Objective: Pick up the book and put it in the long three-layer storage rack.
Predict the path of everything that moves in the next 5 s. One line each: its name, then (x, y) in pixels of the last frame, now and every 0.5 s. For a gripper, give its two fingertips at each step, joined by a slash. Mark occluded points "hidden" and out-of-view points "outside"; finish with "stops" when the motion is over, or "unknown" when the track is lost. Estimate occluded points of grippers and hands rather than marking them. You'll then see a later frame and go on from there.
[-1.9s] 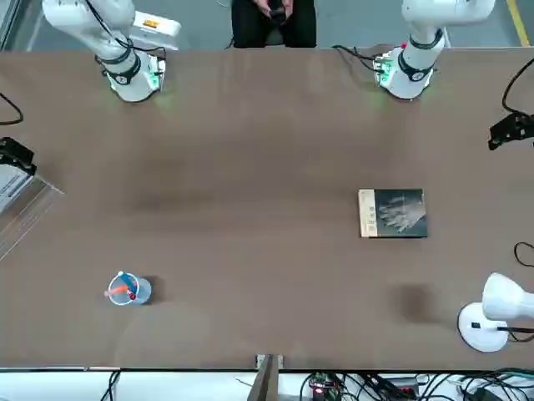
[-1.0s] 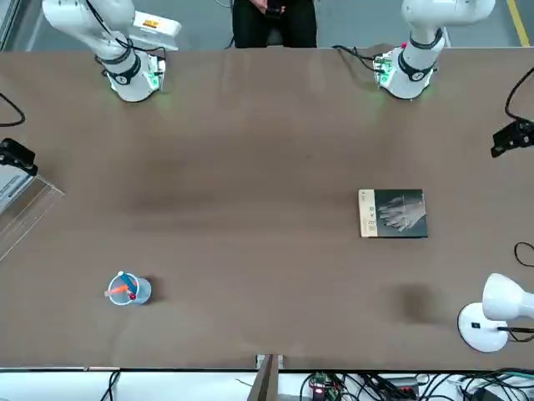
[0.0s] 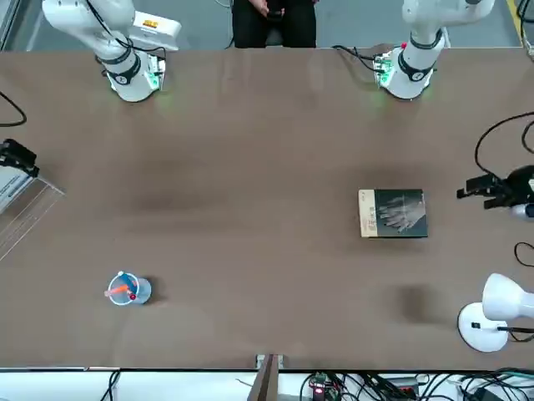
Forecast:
right gripper: (457, 195)/(484, 206) (451, 195)/(472, 206) (444, 199)/(463, 211) (438, 202)/(453, 215) (435, 203)/(448, 218) (431, 205)/(442, 220) (429, 208)/(439, 222) (426, 210)/(436, 223) (422, 212)/(431, 224) (417, 214)/(427, 226) (414, 215)/(424, 226)

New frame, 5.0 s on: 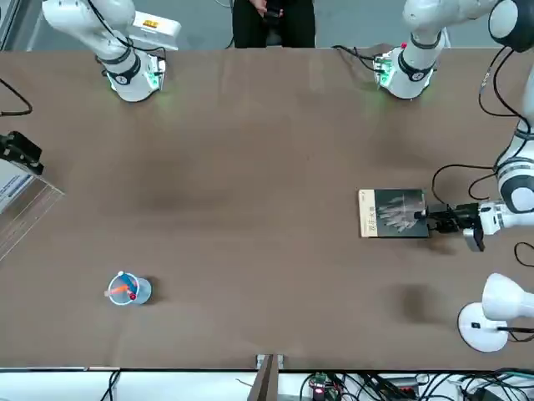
left gripper: (42, 174)/(5, 163) (42, 174)/(5, 163) (42, 174)/(5, 163) (43, 173)/(5, 163) (45, 170)/(4, 164) (49, 164)/(3, 165) (51, 163)/(5, 165) stops
right gripper: (414, 215)/(424, 226) (414, 216)/(423, 226) (414, 216)/(423, 226) (413, 214)/(422, 225) (412, 215)/(421, 224) (412, 216)/(418, 221) stops

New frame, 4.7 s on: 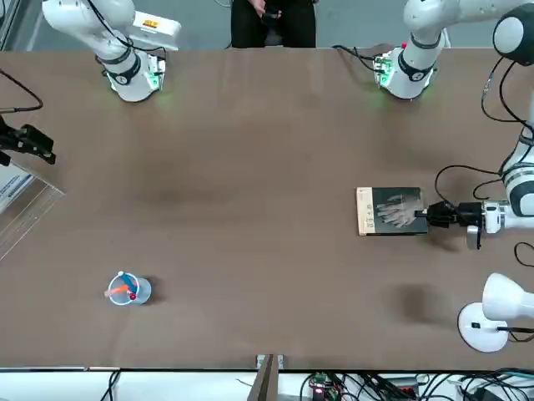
book with hands on cover: (391, 211) (393, 210) (394, 209) (389, 207) (371, 198) (355, 197) (317, 198) (282, 194) (254, 190) (237, 191) (217, 190)
left gripper: (54, 162)/(9, 164) (55, 161)/(10, 163) (56, 160)/(11, 162) (58, 159)/(13, 161) (62, 156)/(17, 159) (63, 155)/(19, 157) (68, 155)/(24, 155) (74, 152)/(31, 153) (81, 147)/(40, 149) (87, 144)/(48, 147) (90, 140)/(55, 145)
right gripper: (415, 214)/(416, 217) (418, 213)/(419, 217) (420, 213)/(421, 217) (416, 213)/(417, 217) (400, 205)/(400, 209) (385, 205)/(386, 209) (348, 206)/(350, 210) (309, 199)/(311, 203) (281, 194)/(283, 198) (266, 195)/(268, 199) (250, 193)/(252, 197)

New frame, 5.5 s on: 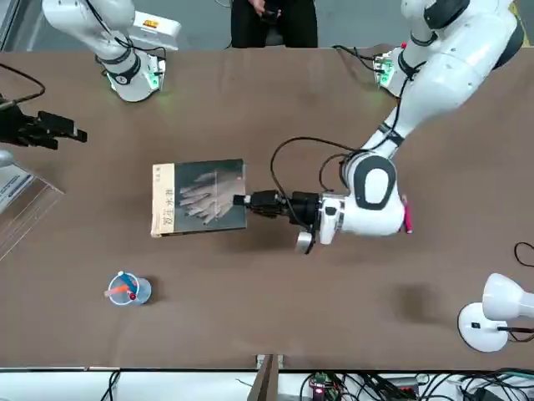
book with hands on cover: (199, 197) (188, 195) (181, 194) (177, 192) (173, 191) stops
left gripper: (87, 138)/(58, 146) (92, 140)/(70, 150) (93, 146)/(76, 157) (91, 155)/(79, 166) (90, 164)/(83, 174) (93, 172)/(92, 182) (101, 181)/(105, 191) (110, 187)/(118, 197) (120, 190)/(129, 200) (127, 188)/(134, 199) (134, 185)/(138, 197)
right gripper: (233, 200)/(234, 204) (223, 198)/(224, 203) (215, 197)/(217, 201) (210, 195)/(211, 199) (205, 194)/(207, 197) stops

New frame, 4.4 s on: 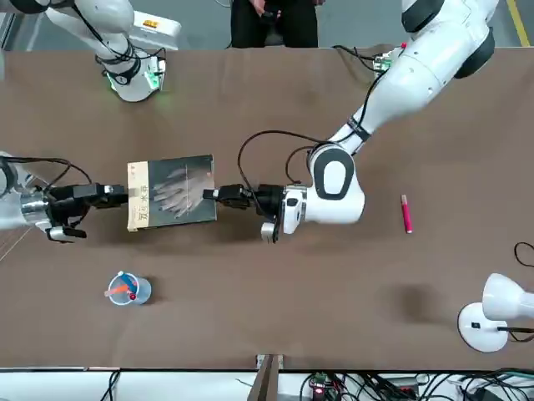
book with hands on cover: (172, 192) (172, 193) (172, 194) (172, 195) (172, 195) (166, 199) (147, 204) (116, 208) (83, 204) (58, 205) (37, 204)
left gripper: (125, 189)/(133, 199) (132, 186)/(138, 198) (139, 183)/(142, 196) (148, 184)/(147, 192) (152, 184)/(149, 190) (146, 187)/(144, 192) (126, 192)/(124, 196) (96, 196)/(94, 199) (63, 191)/(62, 195) (38, 192)/(38, 195) (13, 192)/(12, 195)
right gripper: (203, 194)/(204, 197) (203, 195)/(205, 198) (204, 195)/(205, 199) (204, 196)/(205, 199) (204, 196)/(206, 201) (203, 196)/(208, 203) (203, 197)/(210, 207) (210, 205)/(221, 219) (224, 218)/(242, 235) (239, 219)/(261, 234) (277, 226)/(303, 241)

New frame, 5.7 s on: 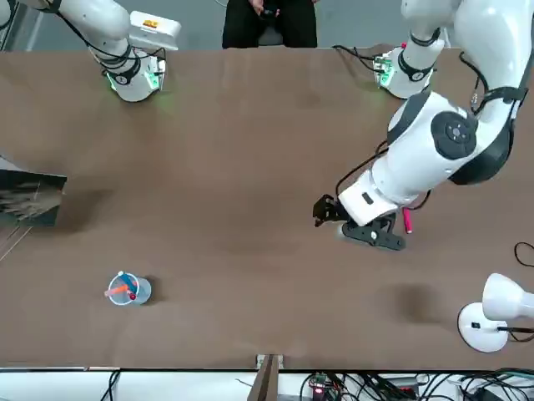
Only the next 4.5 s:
book with hands on cover: (15, 198) (10, 197) (5, 197) (2, 197) (1, 199) (0, 200) (0, 203) (0, 205) (0, 208) (0, 211)
right gripper: (315, 224)/(344, 235) (334, 225)/(364, 234) (352, 227)/(384, 233) (371, 224)/(405, 228) (397, 206)/(433, 208) (423, 188)/(461, 187) (457, 181)/(498, 181) (477, 176)/(520, 177) (483, 173)/(525, 175) (478, 171)/(521, 174)

